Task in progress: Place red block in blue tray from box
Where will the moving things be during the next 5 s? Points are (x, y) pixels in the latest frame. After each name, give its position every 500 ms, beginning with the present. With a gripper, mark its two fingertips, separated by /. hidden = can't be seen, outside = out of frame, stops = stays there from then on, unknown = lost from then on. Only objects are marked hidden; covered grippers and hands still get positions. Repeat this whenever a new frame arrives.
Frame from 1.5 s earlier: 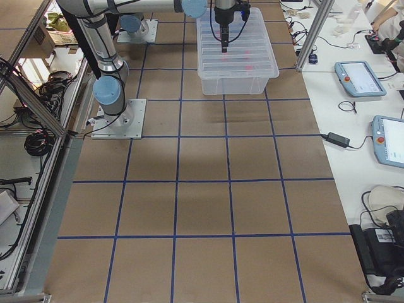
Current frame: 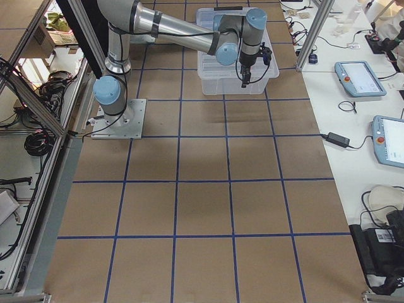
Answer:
clear plastic box lid: (234, 41) (235, 48) (237, 55) (238, 62) (239, 66) stops
robot gripper: (244, 88)/(244, 85) (246, 97)/(247, 94) (248, 107)/(249, 104) (250, 115)/(250, 112) (249, 114)/(250, 111) (247, 99)/(247, 97) (243, 84)/(243, 81) (231, 62)/(231, 60) (225, 51)/(225, 48) stops

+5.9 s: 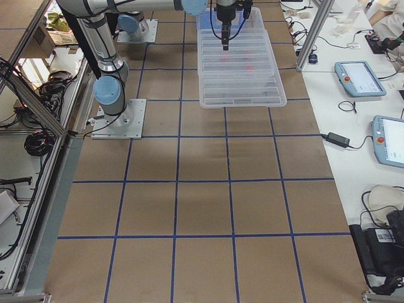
clear plastic box lid: (239, 66) (239, 66) (239, 66) (239, 66) (239, 66) (238, 64) (238, 60) (236, 52) (235, 44) (234, 41) (234, 40)
robot gripper: (225, 51)/(225, 48) (226, 51)/(226, 49) (229, 62)/(229, 59) (235, 92)/(236, 89) (241, 122)/(242, 119) (241, 124)/(243, 121) (241, 119)/(243, 116) (241, 108)/(243, 105) (241, 97)/(243, 93) (242, 90)/(243, 87) (240, 79)/(240, 76)

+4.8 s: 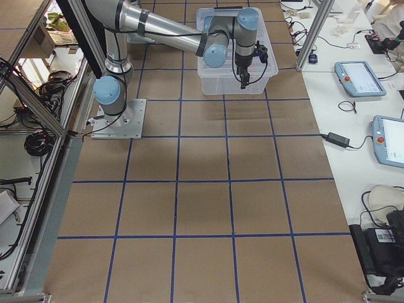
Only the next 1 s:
robot gripper: (243, 89)/(244, 86) (236, 69)/(236, 66) (229, 51)/(229, 48)

